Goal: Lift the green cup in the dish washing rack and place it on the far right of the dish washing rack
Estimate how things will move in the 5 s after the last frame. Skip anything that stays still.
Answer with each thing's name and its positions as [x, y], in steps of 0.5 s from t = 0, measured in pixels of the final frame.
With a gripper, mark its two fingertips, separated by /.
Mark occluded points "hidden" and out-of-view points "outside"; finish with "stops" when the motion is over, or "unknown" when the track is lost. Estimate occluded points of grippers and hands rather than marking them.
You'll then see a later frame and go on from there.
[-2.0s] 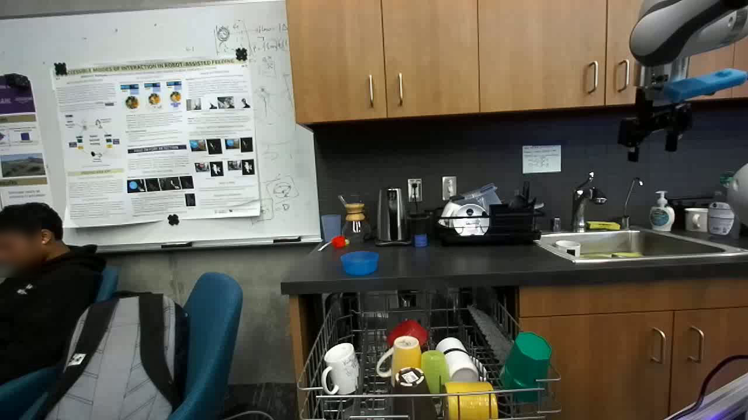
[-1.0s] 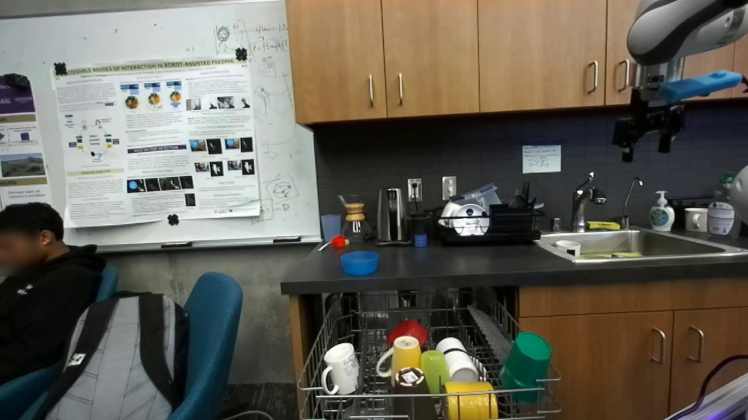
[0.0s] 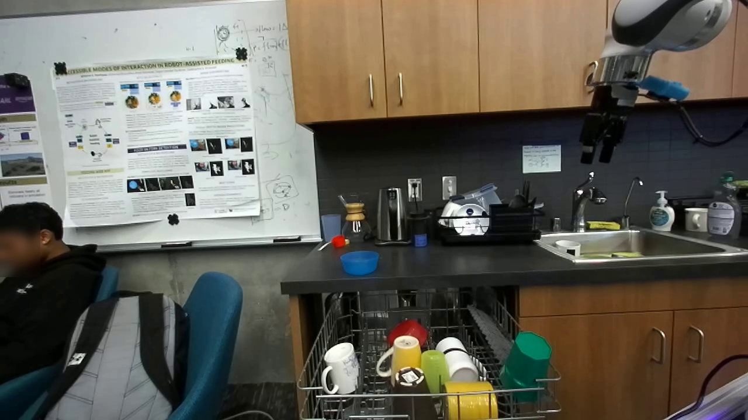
gripper: [602, 164]/[586, 165] [590, 186]/[582, 187] [581, 214]/[584, 214] [570, 228]/[577, 228] [569, 229]/[577, 229] [569, 230]/[577, 230] [548, 252]/[555, 256] [544, 294]/[545, 305] [549, 332]/[546, 348] [541, 345]/[534, 364] [538, 343]/[531, 362]

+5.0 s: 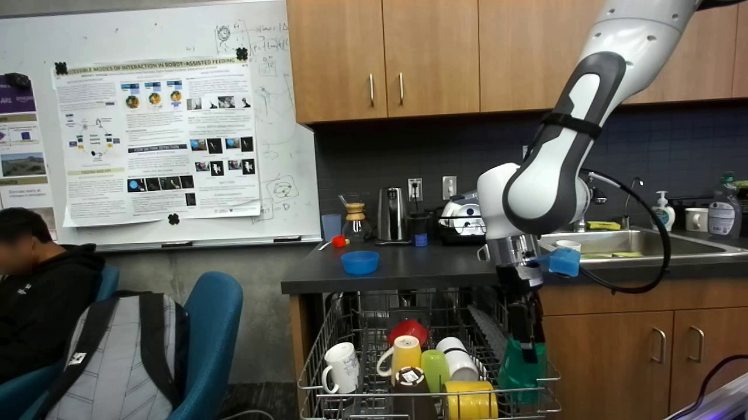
gripper: [538, 343]/[531, 362] [531, 334]/[526, 351] [540, 321]/[536, 338] [539, 323]/[537, 339] [534, 330]/[533, 345] [530, 340]/[530, 354] [535, 350]/[534, 365] [537, 354]/[533, 368] [528, 347]/[524, 361] [519, 330]/[515, 343] [516, 323]/[512, 337]

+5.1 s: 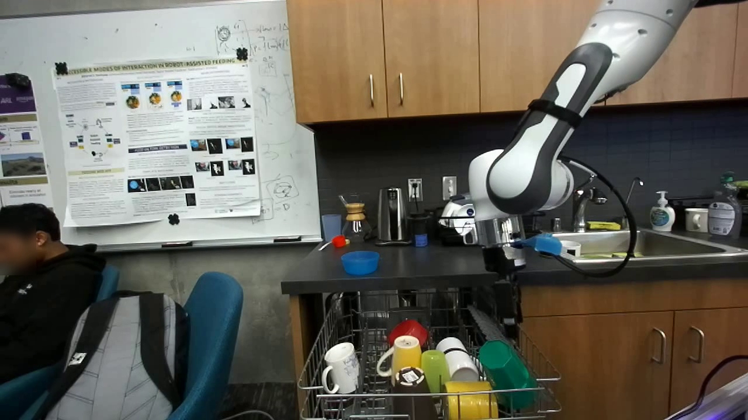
gripper: [516, 323]/[512, 337] [513, 333]/[512, 350] [505, 343]/[505, 364] [510, 346]/[512, 369] [505, 351]/[506, 375] [499, 351]/[499, 371] [499, 350]/[499, 369] [506, 344]/[503, 362] [512, 333]/[508, 350] [511, 329]/[508, 348] [507, 341]/[507, 360]

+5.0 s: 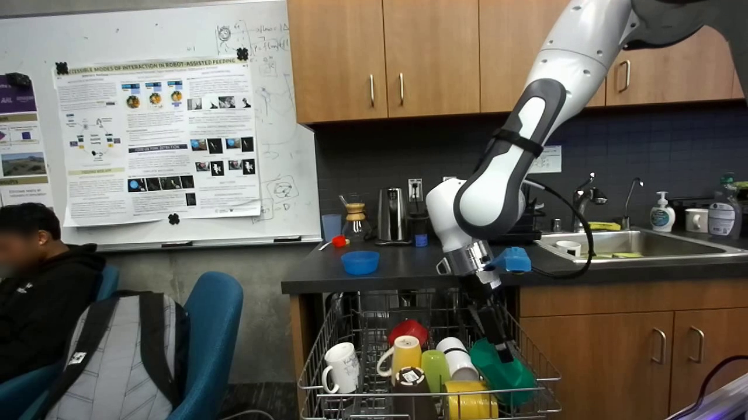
green plastic cup: [504, 372] [504, 373] [505, 373] [505, 373] [505, 371] [504, 367] [503, 359] [500, 343] [478, 325] [445, 318] [412, 317]
gripper: [507, 341]/[507, 360] [494, 339]/[498, 360] [493, 347]/[500, 370] [490, 352]/[497, 375] [486, 350]/[491, 369] [487, 347]/[491, 365] [490, 339]/[493, 355] [490, 323]/[491, 337] [470, 307]/[470, 319] [440, 297]/[439, 309] [407, 300]/[406, 312]

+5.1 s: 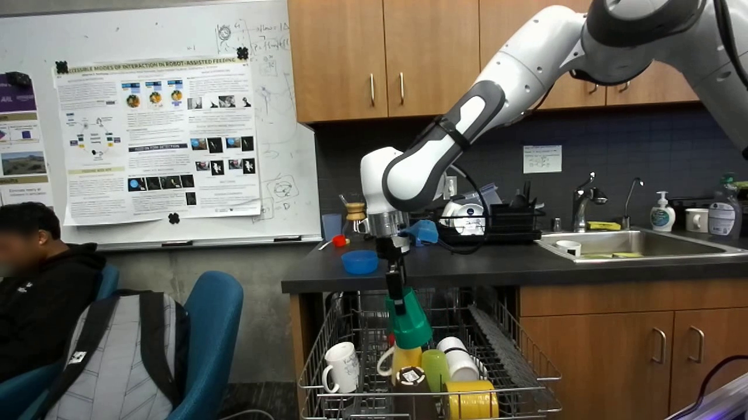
green plastic cup: [408, 317] [381, 329] [366, 344] [363, 359] [362, 368] [361, 383] [359, 397] stops
gripper: [404, 300]/[402, 313] [380, 307]/[377, 319] [363, 325]/[359, 337] [361, 336]/[357, 349] [361, 345]/[357, 358] [360, 346]/[355, 360] [359, 340]/[353, 357] [367, 317]/[361, 331] [396, 297]/[389, 310] [435, 285]/[428, 297] [477, 266]/[472, 278]

